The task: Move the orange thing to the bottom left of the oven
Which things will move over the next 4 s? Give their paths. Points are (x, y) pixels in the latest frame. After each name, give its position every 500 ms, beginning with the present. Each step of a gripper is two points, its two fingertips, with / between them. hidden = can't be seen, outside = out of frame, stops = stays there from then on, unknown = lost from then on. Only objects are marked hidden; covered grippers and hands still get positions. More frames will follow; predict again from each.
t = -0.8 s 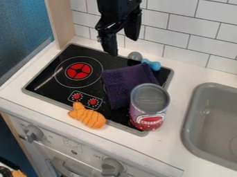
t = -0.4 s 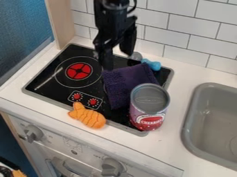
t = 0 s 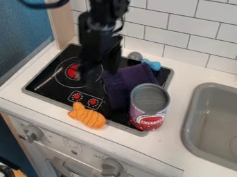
orange toy fish: (88, 116) (88, 116) (89, 114) (91, 114) (85, 102) (76, 74) (78, 53) (78, 47) (77, 49)
black robot gripper: (88, 86)/(112, 73) (81, 116)/(102, 96) (85, 121)/(98, 102) (88, 122)/(95, 106) (82, 111)/(89, 95) (74, 82)/(83, 67) (77, 61)/(84, 48) (78, 55)/(85, 42) (75, 56)/(84, 44)

